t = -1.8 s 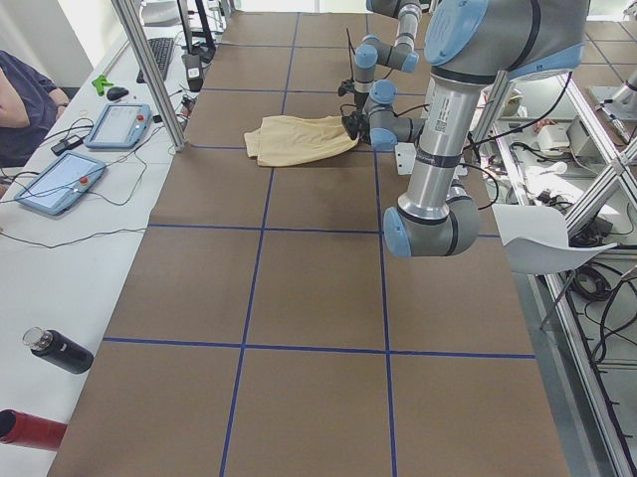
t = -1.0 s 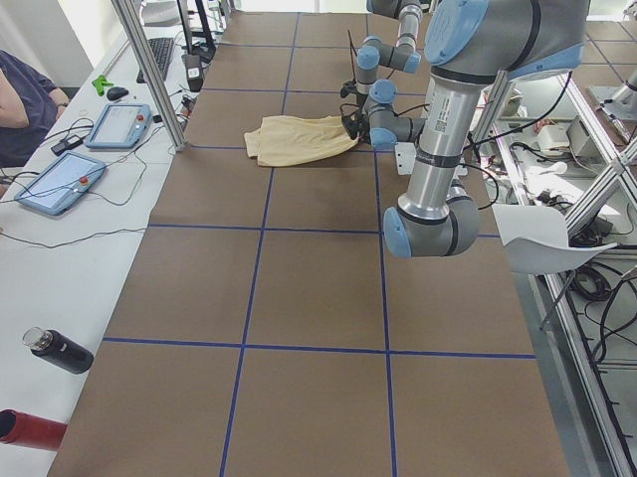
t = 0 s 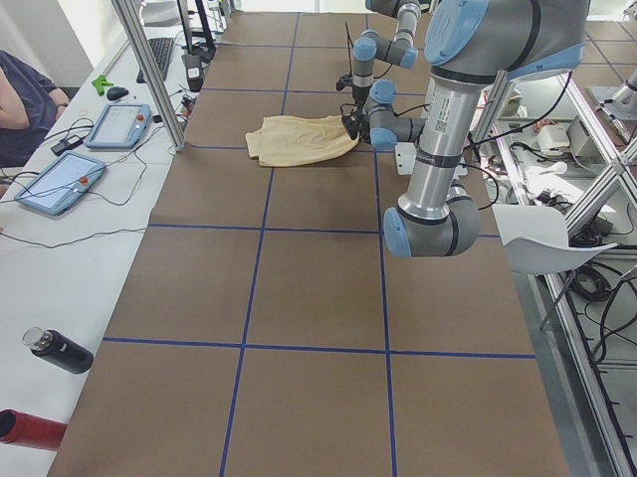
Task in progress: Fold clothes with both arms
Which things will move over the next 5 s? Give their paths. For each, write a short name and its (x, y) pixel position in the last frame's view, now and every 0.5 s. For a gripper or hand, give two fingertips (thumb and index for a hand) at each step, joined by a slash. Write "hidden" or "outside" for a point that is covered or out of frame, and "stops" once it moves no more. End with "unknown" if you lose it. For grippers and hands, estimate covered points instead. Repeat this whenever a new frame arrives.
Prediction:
human hand on the left: outside outside outside outside outside (40, 77)/(47, 78) (50, 85)/(59, 87) (61, 94)/(72, 97) (70, 103)/(83, 107) (64, 103)/(76, 108) (62, 103)/(74, 108)
robot's left gripper: (361, 140)/(360, 139) (367, 139)/(367, 138) (373, 135)/(373, 135) (349, 126)/(349, 125) (301, 123)/(301, 122) (282, 143)/(282, 142) (279, 144)/(278, 144) (274, 151)/(268, 136) (271, 160)/(264, 138) (270, 167)/(264, 145) (268, 184)/(266, 161)
robot's right gripper: (360, 125)/(361, 125) (373, 123)/(373, 123) (376, 120)/(376, 119) (341, 101)/(341, 101) (304, 104)/(305, 103) (278, 120)/(279, 120) (274, 123)/(275, 123) (269, 123)/(274, 120) (276, 128)/(286, 119) (284, 136)/(288, 124) (266, 112)/(268, 99)

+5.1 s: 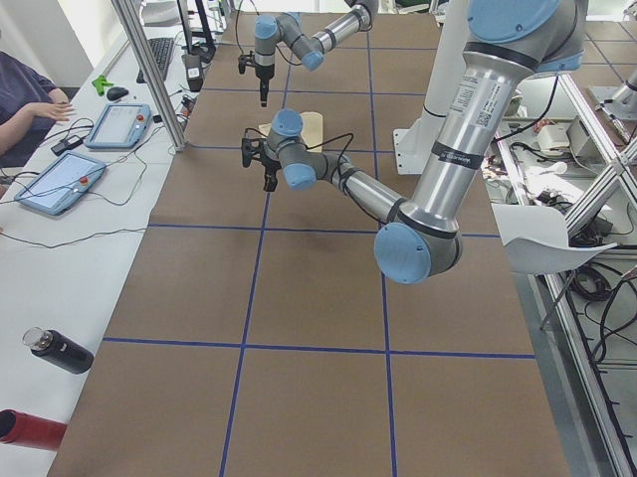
human hand on the left: (62, 103)/(74, 108) (63, 104)/(75, 109) (63, 105)/(77, 110) (59, 105)/(73, 110) (53, 105)/(66, 110) (46, 104)/(58, 109) (47, 108)/(59, 113) (52, 113)/(63, 119) (54, 114)/(66, 120) (56, 116)/(68, 121) (60, 115)/(74, 120)
robot's left gripper: (266, 189)/(265, 166) (242, 222)/(248, 198) (224, 267)/(238, 240) (221, 295)/(235, 264) (221, 311)/(236, 281) (226, 333)/(247, 306) (259, 343)/(275, 312) (268, 346)/(280, 313) (279, 359)/(288, 324) stops
robot's right gripper: (265, 106)/(266, 93) (270, 73)/(269, 61) (290, 49)/(289, 38) (302, 26)/(303, 18) (305, 17)/(305, 9) (311, 14)/(310, 5) (315, 15)/(314, 7) (317, 15)/(316, 7) (317, 14)/(317, 6) (316, 9)/(316, 1) (314, 9)/(316, 1)

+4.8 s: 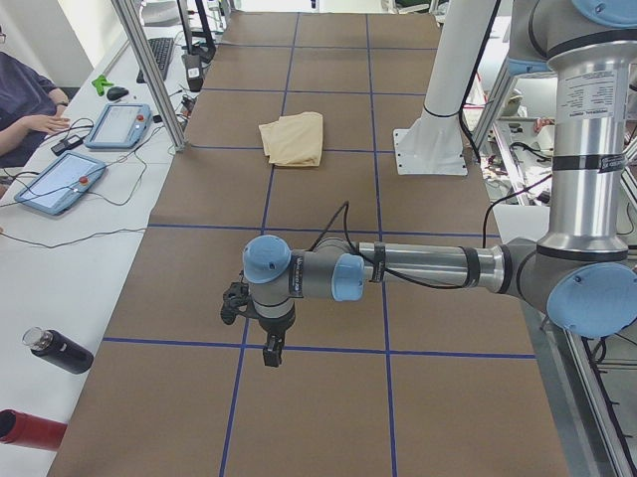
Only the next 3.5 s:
human hand on the left: (57, 116)/(70, 121) (67, 114)/(82, 119) (77, 111)/(93, 116) (78, 110)/(95, 116) (75, 110)/(93, 116) (72, 110)/(90, 116) (67, 110)/(84, 116) (63, 111)/(80, 116)

